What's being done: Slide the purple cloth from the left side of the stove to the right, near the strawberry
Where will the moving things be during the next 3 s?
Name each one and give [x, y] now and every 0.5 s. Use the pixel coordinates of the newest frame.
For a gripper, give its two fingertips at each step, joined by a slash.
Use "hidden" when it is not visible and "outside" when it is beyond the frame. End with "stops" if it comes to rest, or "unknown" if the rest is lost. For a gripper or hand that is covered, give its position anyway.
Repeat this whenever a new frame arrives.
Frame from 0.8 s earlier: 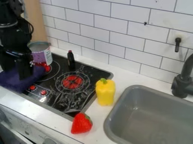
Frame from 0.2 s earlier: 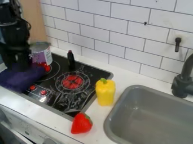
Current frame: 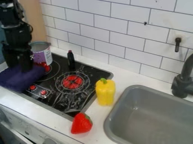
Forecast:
purple cloth: [20, 76] [20, 76] [20, 76] [24, 79] [40, 87] [56, 94] [58, 96]
black robot gripper: [11, 66]/[27, 71] [7, 69]/[21, 72] [6, 71]/[19, 74] [9, 75]/[22, 78] [27, 81]/[42, 85] [45, 86]/[61, 90] [44, 87]/[62, 89]

